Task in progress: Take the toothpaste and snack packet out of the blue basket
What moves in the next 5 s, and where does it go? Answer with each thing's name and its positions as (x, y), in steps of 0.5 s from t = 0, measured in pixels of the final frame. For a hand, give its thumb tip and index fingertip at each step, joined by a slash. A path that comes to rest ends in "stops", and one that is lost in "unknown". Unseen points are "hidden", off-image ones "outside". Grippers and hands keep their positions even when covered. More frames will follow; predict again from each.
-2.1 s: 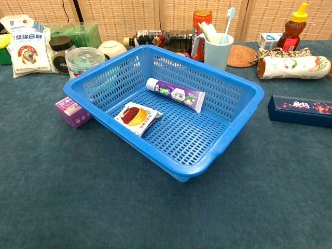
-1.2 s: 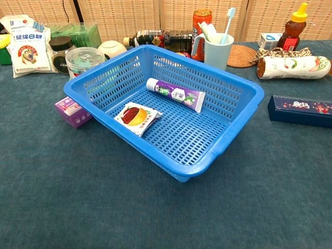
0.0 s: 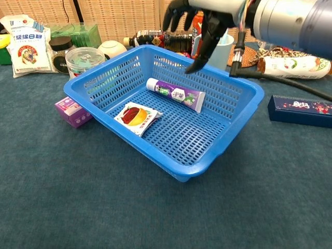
purple toothpaste tube: (175, 94) (175, 94) (175, 94) (175, 94) (175, 94) (173, 98) (170, 106) (169, 106) (169, 106) (166, 107) (181, 71)
right robot hand: (186, 72)/(164, 30) (195, 97)/(179, 63) (189, 108)/(175, 76) (178, 105)/(169, 82) (178, 106)/(170, 87) (176, 108)/(168, 93) (171, 113)/(161, 94) (174, 121)/(160, 82) (172, 122)/(161, 89) (167, 119)/(160, 96) (178, 80)/(175, 60)

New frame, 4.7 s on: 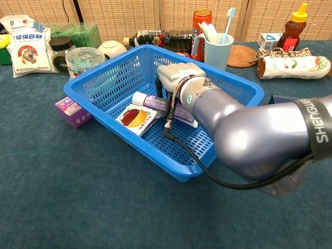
purple toothpaste tube: (165, 108) (191, 47) (286, 24) (316, 62) (285, 94) stops
left robot hand: outside outside outside outside outside outside outside (54, 97)/(105, 42) (108, 109)/(156, 62) (129, 129)/(176, 89) (126, 130)/(175, 97)
right robot hand: (165, 116)/(160, 98) (186, 56)/(184, 34) (283, 34)/(283, 13) outside (327, 18)/(331, 0) outside outside outside outside outside outside

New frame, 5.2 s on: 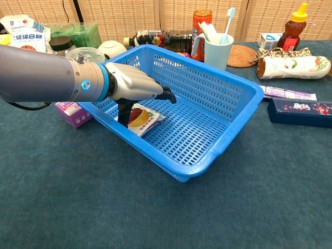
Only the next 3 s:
white snack packet: (139, 120) (137, 119) (135, 99) (106, 49) (36, 46) (22, 114) (38, 131)
left robot hand: (125, 131)/(174, 102) (125, 130)/(169, 107) (135, 112)/(159, 96) (113, 62)/(128, 47) (46, 53)/(62, 37) (25, 129)/(47, 108) (1, 110)/(32, 58)

